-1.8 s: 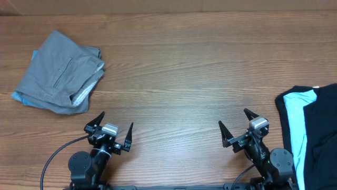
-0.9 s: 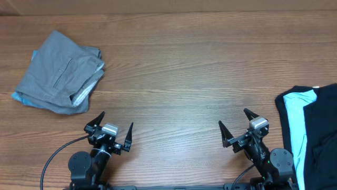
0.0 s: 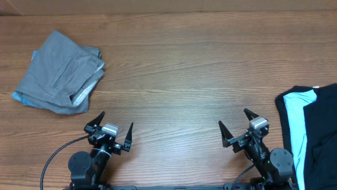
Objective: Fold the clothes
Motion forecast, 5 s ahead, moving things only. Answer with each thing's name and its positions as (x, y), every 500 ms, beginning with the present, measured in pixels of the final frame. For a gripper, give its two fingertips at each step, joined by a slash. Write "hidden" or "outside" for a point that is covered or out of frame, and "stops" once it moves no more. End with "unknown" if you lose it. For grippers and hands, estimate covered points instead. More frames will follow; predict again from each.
black t-shirt: (329, 136) (329, 136) (329, 136) (329, 136) (329, 136) (329, 136) (331, 132) (308, 122) (244, 111) (217, 107) (216, 107)
robot's left gripper: (105, 113)/(132, 123) (109, 112)/(136, 124) (96, 95)/(125, 100) (100, 79)/(128, 80) (101, 82)/(128, 84) (101, 82)/(128, 84) (101, 82)/(128, 84) (101, 82)/(128, 84) (70, 76)/(106, 77) (81, 68)/(112, 70) (174, 51)/(174, 51)
robot's right gripper: (220, 122)/(244, 110) (221, 121)/(246, 109) (227, 104)/(254, 97) (250, 74)/(275, 86) (316, 89)/(326, 109) (309, 110)/(317, 127) (321, 112)/(322, 113) (334, 59)/(334, 59) (176, 57)/(183, 59) (205, 54)/(220, 60) (247, 52)/(249, 53)

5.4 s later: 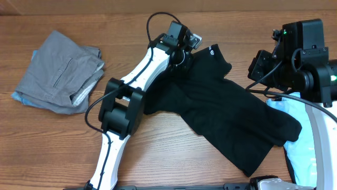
black t-shirt: (216, 107) (207, 102) (182, 89) (182, 89) (183, 88) (185, 87) (185, 87) (184, 88) (183, 89) (180, 92) (173, 97)
robot's left gripper: (190, 61)/(191, 62) (157, 56)/(157, 56) (109, 35)/(111, 35) (91, 23)/(101, 24) (90, 29)/(103, 30) (87, 35)/(106, 37) (80, 67)/(106, 68) (111, 104)/(130, 102) (123, 111)/(123, 111) (102, 109)/(102, 109) (86, 119)/(99, 117)
robot's right gripper: (250, 69)/(252, 70) (252, 67)/(256, 69) (234, 73)/(241, 76) (240, 74)/(241, 75) (240, 62)/(240, 62) (269, 48)/(273, 52) (281, 39)/(289, 45) (248, 96)/(257, 103) (234, 136)/(241, 144) (238, 148)/(238, 149) (256, 140)/(260, 144)

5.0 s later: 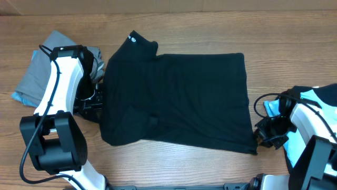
black t-shirt: (173, 97) (173, 97) (175, 96) (184, 92) (182, 93) (175, 94) stops
robot's left gripper: (86, 119)/(99, 117) (111, 96)/(119, 95) (124, 96)/(132, 95) (121, 96)/(131, 95) (113, 104)/(113, 104) (98, 113)/(101, 112) (99, 97)/(106, 95) (102, 115)/(114, 112) (120, 110)/(133, 108) (125, 110)/(135, 110) (134, 115)/(136, 115)
robot's right gripper: (256, 140)/(260, 144) (242, 89)/(244, 90) (238, 75)/(238, 75) (263, 65)/(263, 65) (269, 46)/(270, 47) (251, 96)/(253, 97) (249, 109)/(249, 109) (249, 110)/(255, 117) stops

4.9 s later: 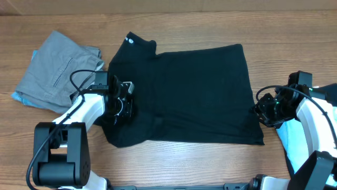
black t-shirt: (175, 93) (175, 93) (174, 92) (174, 92) (174, 92) (173, 92) (172, 88) stops
robot's left gripper: (132, 112)/(137, 112) (127, 110)/(127, 110) (117, 108)/(118, 108) (116, 112)/(117, 112) (115, 118)/(115, 118) (115, 118)/(115, 118) (113, 126)/(113, 126) (110, 105)/(112, 105) (105, 92)/(109, 92) (119, 97)/(131, 98) (120, 96)/(131, 97)
robot's right gripper: (249, 111)/(255, 117) (253, 115)/(261, 123) (253, 133)/(259, 140) (252, 140)/(252, 140) (250, 129)/(260, 140) (248, 143)/(248, 143) (259, 122)/(259, 122) (258, 98)/(258, 98) (250, 91)/(250, 91) stops

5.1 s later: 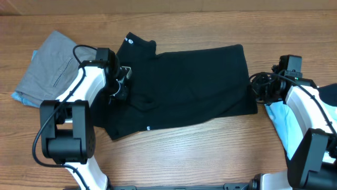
robot's left gripper: (122, 98)/(129, 99) (124, 101)/(124, 101) (116, 93)/(116, 93) (115, 93)/(115, 93) (114, 91)/(114, 91) (104, 93)/(113, 93) (101, 103)/(114, 101) (115, 113)/(115, 113) (97, 99)/(105, 97) (108, 116)/(117, 112) (109, 133)/(120, 128)
robot's right gripper: (248, 89)/(248, 89) (249, 91)/(249, 92) (249, 93)/(250, 94) (253, 102)/(261, 112) (254, 117)/(254, 117) (260, 126)/(262, 130) (258, 113)/(264, 120) (251, 107)/(258, 115) (249, 117)/(257, 126) (256, 124)/(257, 125) (247, 120)/(254, 130)

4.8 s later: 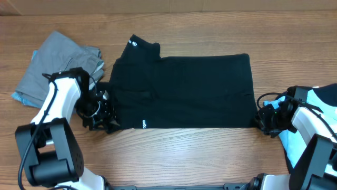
black t-shirt: (174, 90) (174, 91) (176, 95) (178, 99) (181, 103) stops
robot's left gripper: (108, 129)/(120, 124) (114, 137)/(116, 135) (101, 131)/(101, 131) (90, 139)/(100, 133) (99, 67)/(117, 67) (132, 43)/(150, 48) (136, 44)/(150, 48) (145, 49)/(145, 49) (141, 42)/(141, 42) (140, 46)/(140, 46) (135, 53)/(135, 53)
robot's right gripper: (252, 120)/(256, 126) (247, 121)/(253, 128) (254, 132)/(254, 132) (260, 139)/(263, 143) (267, 91)/(274, 98) (264, 76)/(271, 83) (264, 78)/(272, 86) (271, 70)/(280, 78) (274, 60)/(281, 66) (248, 68)/(254, 73) (256, 75)/(256, 75)

